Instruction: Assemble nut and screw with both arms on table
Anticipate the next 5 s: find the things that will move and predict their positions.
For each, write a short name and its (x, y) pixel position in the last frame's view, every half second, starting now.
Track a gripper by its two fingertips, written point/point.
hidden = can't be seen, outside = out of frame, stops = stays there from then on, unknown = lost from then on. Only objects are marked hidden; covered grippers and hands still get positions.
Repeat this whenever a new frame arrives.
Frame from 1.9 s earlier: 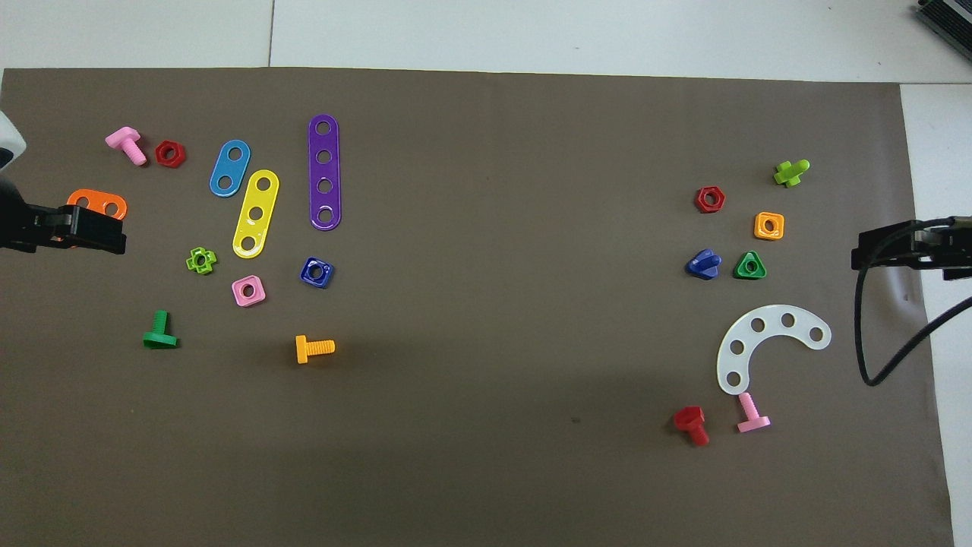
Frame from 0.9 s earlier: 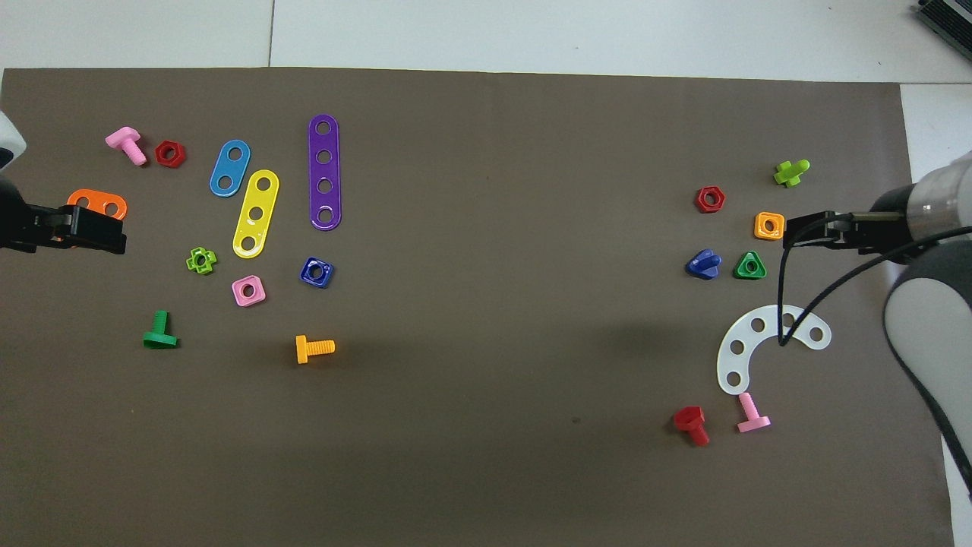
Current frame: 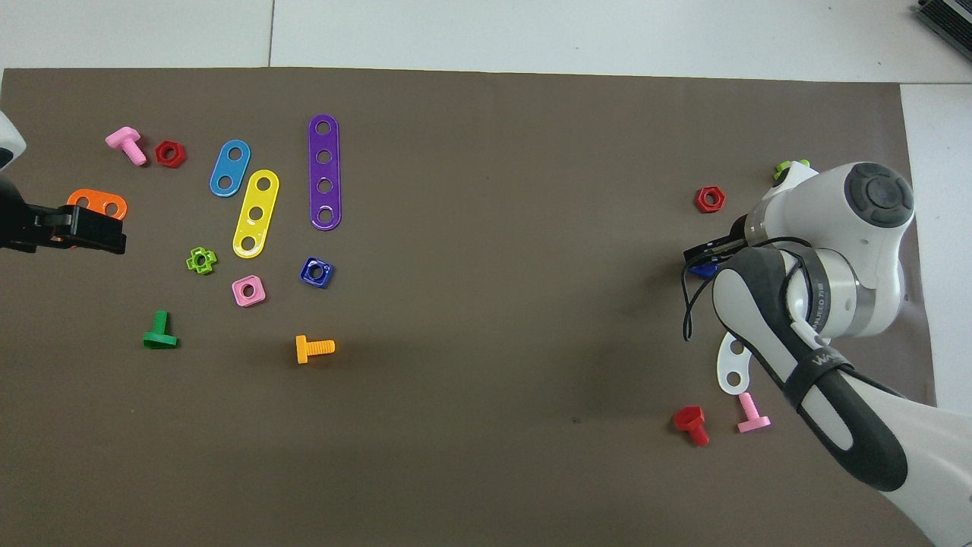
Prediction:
blue screw: (703, 264) (703, 264) (703, 264) (703, 264) (689, 243) (605, 240) (521, 251) hidden hidden hidden (477, 286)
robot's left gripper: (114, 242)/(30, 242) (114, 242)/(30, 242) (114, 242)/(30, 242) (114, 242)/(30, 242) (114, 242)/(30, 242) (114, 242)/(30, 242) (114, 242)/(30, 242) (114, 242)/(30, 242) (117, 243)/(32, 241) (120, 242)/(35, 240) (173, 246)/(95, 241)
robot's right gripper: (739, 248)/(693, 260) (723, 253)/(694, 262) (718, 256)/(697, 263) (713, 259)/(701, 262) (712, 246)/(702, 248) (625, 220)/(613, 217) (522, 255)/(510, 251) (484, 277)/(474, 273) (490, 287)/(466, 278) (550, 254)/(494, 231) (687, 200)/(622, 184)

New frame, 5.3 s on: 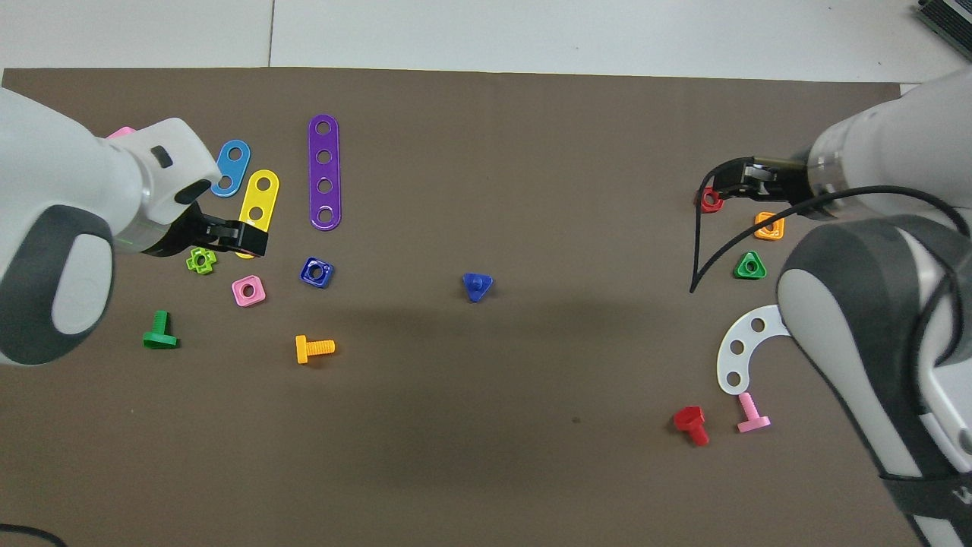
blue square nut: (316, 272) (316, 272) (316, 272) (316, 272) (318, 273) (319, 273) (318, 266) (320, 255) (371, 253) (450, 263) hidden
robot's left gripper: (255, 245)/(190, 236) (306, 254)/(253, 244) (321, 255)/(274, 242) (337, 265)/(293, 250) (334, 276)/(296, 260) (331, 281)/(299, 267) (326, 277)/(304, 267) (324, 259)/(299, 250) (375, 255)/(348, 254) (446, 272)/(418, 274) (485, 271)/(457, 273)
robot's right gripper: (800, 205)/(727, 192) (940, 251)/(857, 239) (955, 254)/(869, 246) (953, 254)/(867, 246) (949, 260)/(863, 253) (954, 267)/(869, 259) (948, 268)/(863, 260) stops

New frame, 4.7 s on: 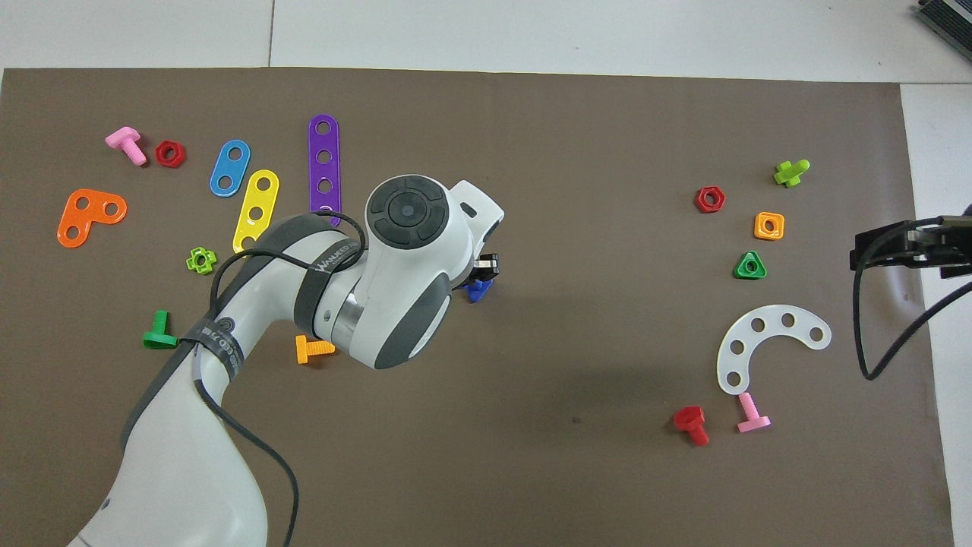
robot's left gripper: (468, 276)/(440, 278) (485, 273)/(458, 275) stops

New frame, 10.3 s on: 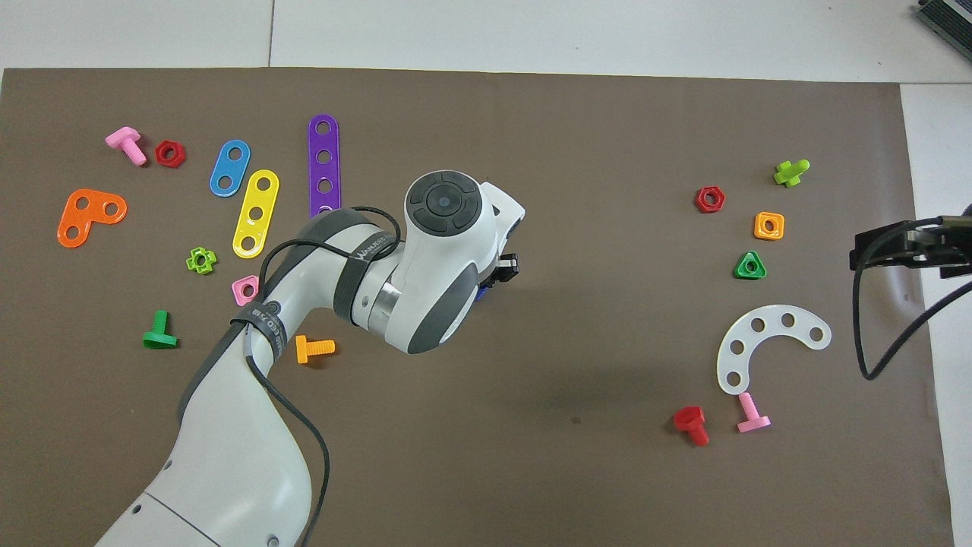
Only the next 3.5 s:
robot's left gripper: (487, 279)/(460, 282) (489, 275)/(463, 279) (490, 280)/(464, 283) (489, 282)/(463, 285) (500, 275)/(455, 280) (442, 222)/(392, 233) (236, 195)/(162, 212) (153, 246)/(63, 263)

